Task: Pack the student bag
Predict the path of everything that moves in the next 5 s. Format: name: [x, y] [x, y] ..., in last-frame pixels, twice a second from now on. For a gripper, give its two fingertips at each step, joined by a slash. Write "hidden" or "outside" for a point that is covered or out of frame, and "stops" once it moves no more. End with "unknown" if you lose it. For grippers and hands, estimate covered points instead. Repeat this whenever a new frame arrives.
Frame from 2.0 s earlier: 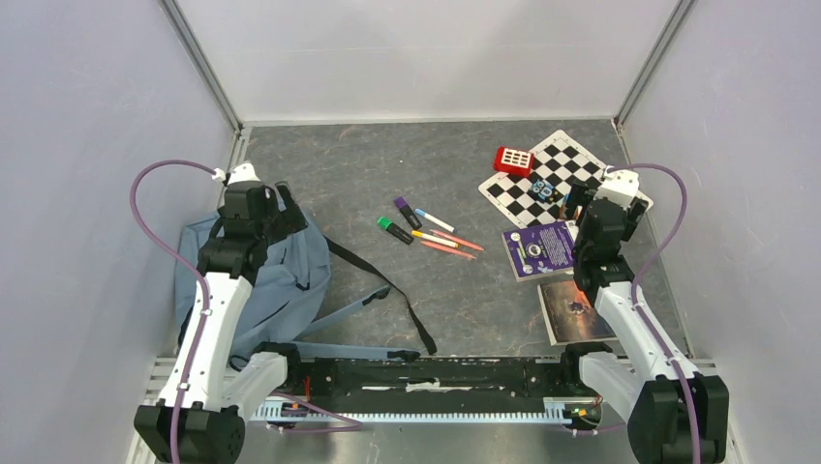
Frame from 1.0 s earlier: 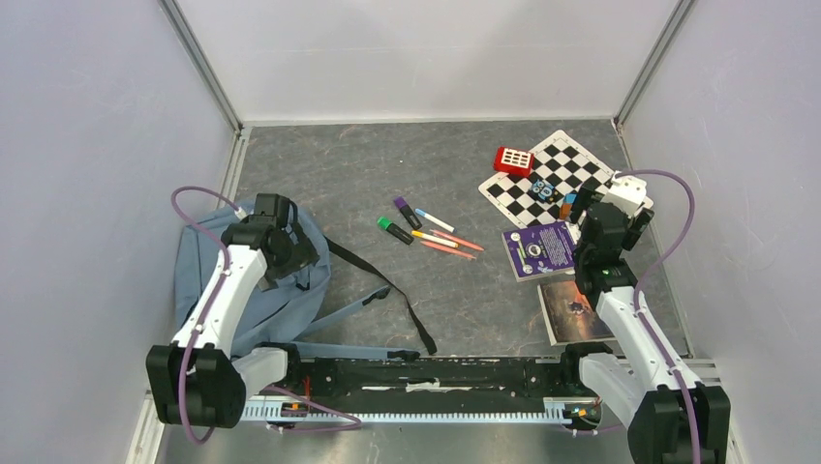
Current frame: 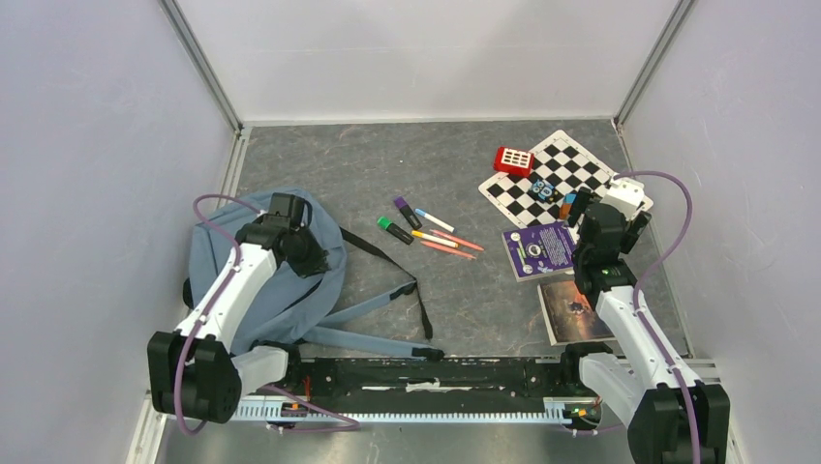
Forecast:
blue backpack: [267, 273] [281, 256] [283, 252] [282, 250] [282, 250] [279, 227] [275, 203] [309, 213] [349, 215] [363, 221] [366, 223]
robot's left gripper: [329, 268]/[329, 268] [350, 213]/[350, 213] [374, 186]/[387, 174] [324, 239]/[359, 231] [340, 259]/[340, 259] [299, 208]/[299, 208] [262, 164]/[262, 164] [341, 181]/[341, 181] [407, 187]/[407, 187] [401, 193]/[432, 180] [338, 238]/[369, 223]
robot's right gripper: [586, 207]/[624, 222] [576, 208]/[615, 220] [574, 210]/[613, 221] [571, 213]/[609, 224] [567, 214]/[604, 223] [570, 210]/[607, 220] [571, 210]/[607, 220] [571, 210]/[608, 220] [567, 216]/[604, 224] [548, 219]/[586, 221] [487, 208]/[520, 198]

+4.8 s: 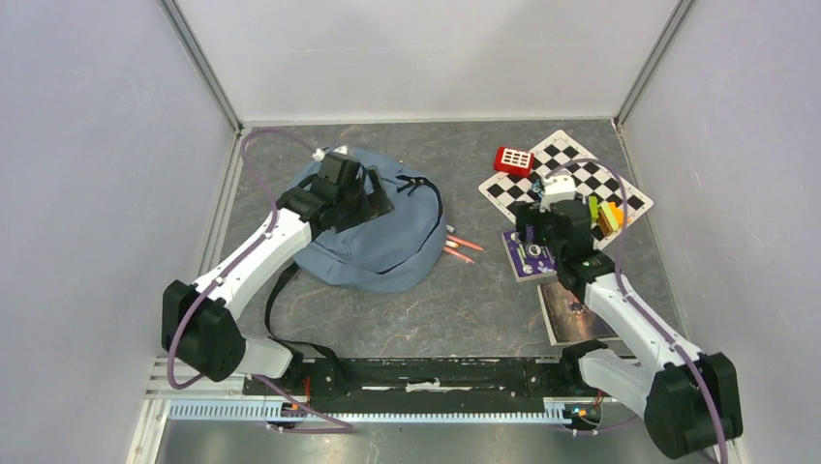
blue backpack: [366, 223] [366, 223] [364, 225] [359, 242] [359, 260] [360, 264] [361, 265] [360, 266] stops
robot's left gripper: [360, 220]/[392, 207] [333, 222]/[364, 214] [357, 220]/[359, 219] [355, 230]/[355, 230] [356, 253]/[360, 251] [355, 223]/[370, 217] [362, 224]/[364, 224] [362, 227]/[362, 227] [362, 229]/[362, 229] [360, 230]/[360, 230] [350, 231]/[350, 231]
robot's right gripper: [517, 220]/[553, 215] [448, 181]/[478, 175] [431, 201]/[459, 196] [420, 198]/[444, 193] [394, 205]/[410, 201] [392, 213]/[406, 212] [392, 209]/[404, 209] [394, 210]/[402, 210] [390, 211]/[399, 213] [394, 212]/[394, 212] [405, 204]/[405, 204]

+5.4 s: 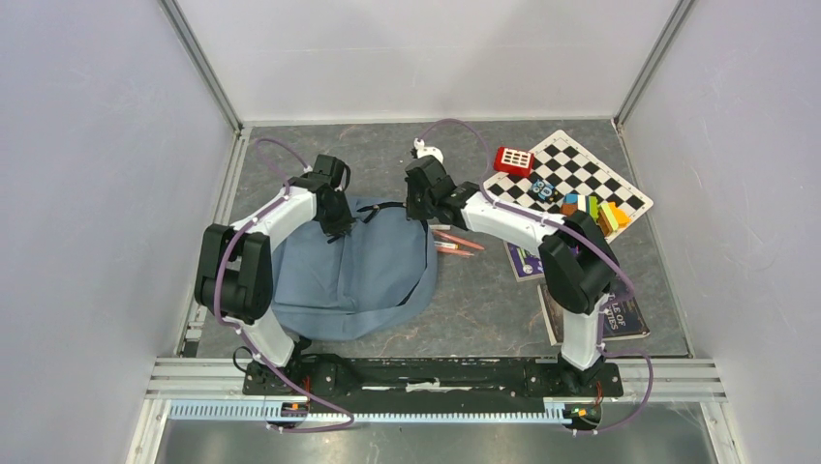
blue backpack: [350, 270] [348, 271] [347, 272] [346, 272] [344, 270] [344, 269] [345, 268] [346, 266] [347, 260] [348, 249] [344, 237]
robot's left gripper: [348, 233]/[348, 233] [347, 235]/[347, 235] [346, 237]/[346, 237] [346, 236]/[346, 236] [331, 239]/[354, 226] [370, 227]/[402, 215] [392, 244]/[419, 230] [406, 244]/[414, 240] [415, 220]/[415, 220] [397, 196]/[397, 196] [386, 180]/[386, 180]
robot's right gripper: [410, 209]/[410, 209] [420, 217]/[420, 217] [431, 231]/[431, 231] [431, 252]/[431, 252] [431, 263]/[431, 263] [428, 258]/[428, 258] [425, 254]/[425, 254] [423, 252]/[423, 252] [420, 245]/[420, 245] [415, 228]/[415, 228] [399, 215]/[399, 215]

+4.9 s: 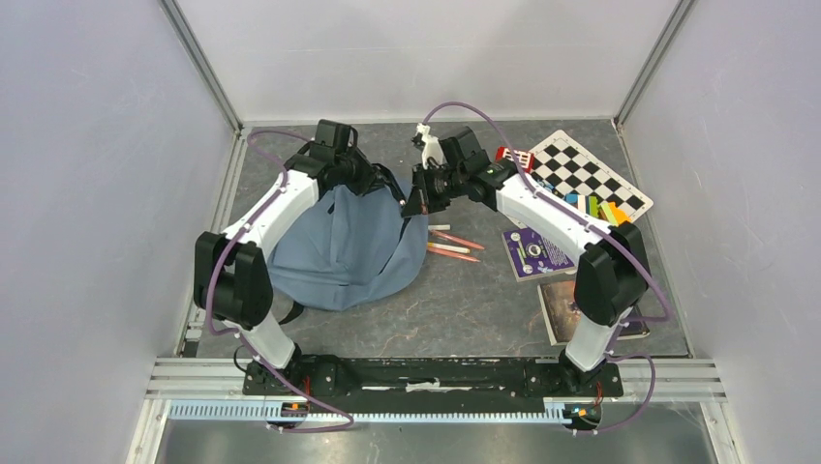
blue backpack: [345, 238] [340, 227] [335, 229] [331, 241] [331, 239] [333, 237] [344, 228] [345, 219] stops
robot's left gripper: [387, 181]/[387, 181] [373, 164]/[373, 164] [361, 157]/[365, 151] [365, 197]/[385, 178] [386, 222]/[402, 210] [397, 220]/[401, 218] [403, 185]/[403, 185] [381, 164]/[381, 164] [376, 154]/[376, 154] [365, 178]/[381, 163] [377, 210]/[404, 200]
robot's right gripper: [402, 215]/[402, 215] [387, 205]/[387, 205] [382, 207]/[382, 207] [382, 223]/[382, 223] [394, 226]/[394, 226] [394, 227]/[394, 227] [397, 221]/[397, 221] [397, 221]/[397, 221] [391, 226]/[391, 226] [389, 236]/[389, 236] [394, 239]/[394, 239]

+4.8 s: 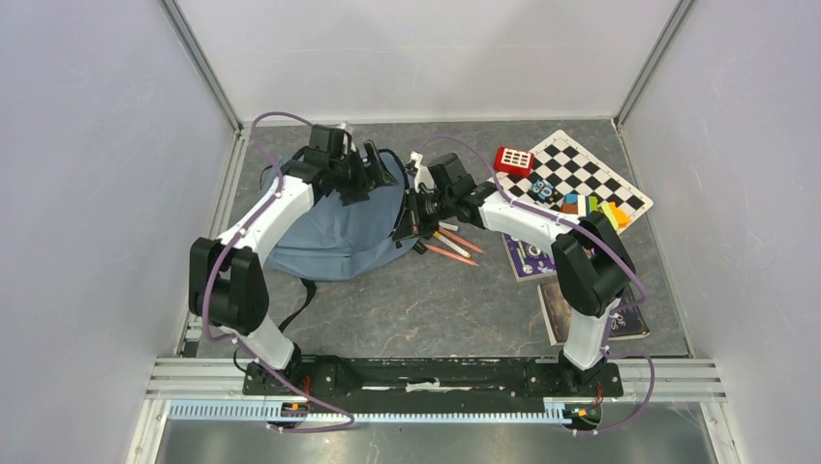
robot's left gripper: [371, 196]/[396, 183] [378, 223]/[406, 215] [394, 223]/[402, 222] [399, 204]/[399, 204] [396, 192]/[396, 192] [392, 185]/[392, 185] [387, 183]/[390, 182] [387, 213]/[412, 205] [399, 210]/[401, 209] [405, 191]/[405, 191] [403, 178]/[403, 178]
robot's right gripper: [394, 239]/[394, 239] [396, 240]/[396, 240] [400, 236]/[400, 236] [399, 232]/[399, 232] [391, 229]/[391, 229] [385, 225]/[385, 225] [384, 242]/[384, 242] [401, 249]/[401, 249] [402, 246]/[402, 246] [399, 235]/[399, 235] [390, 233]/[390, 233]

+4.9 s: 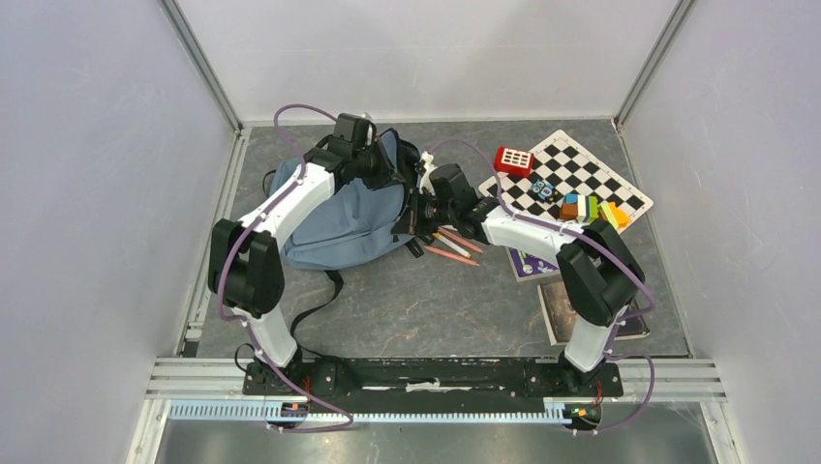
robot's left gripper: [403, 179]/[403, 179] [398, 171]/[398, 171] [387, 175]/[387, 175] [373, 193]/[373, 193] [347, 218]/[347, 218] [340, 225]/[361, 205] [364, 198]/[388, 184] [367, 217]/[396, 210] [367, 212]/[397, 205] [375, 204]/[375, 204] [312, 192]/[312, 192]
robot's right gripper: [392, 233]/[392, 233] [375, 228]/[375, 228] [384, 220]/[402, 217] [423, 194]/[449, 190] [403, 189]/[428, 184] [402, 198]/[426, 193] [399, 204]/[424, 197] [394, 195]/[419, 189] [392, 194]/[417, 187] [409, 194]/[418, 192] [430, 191]/[430, 191]

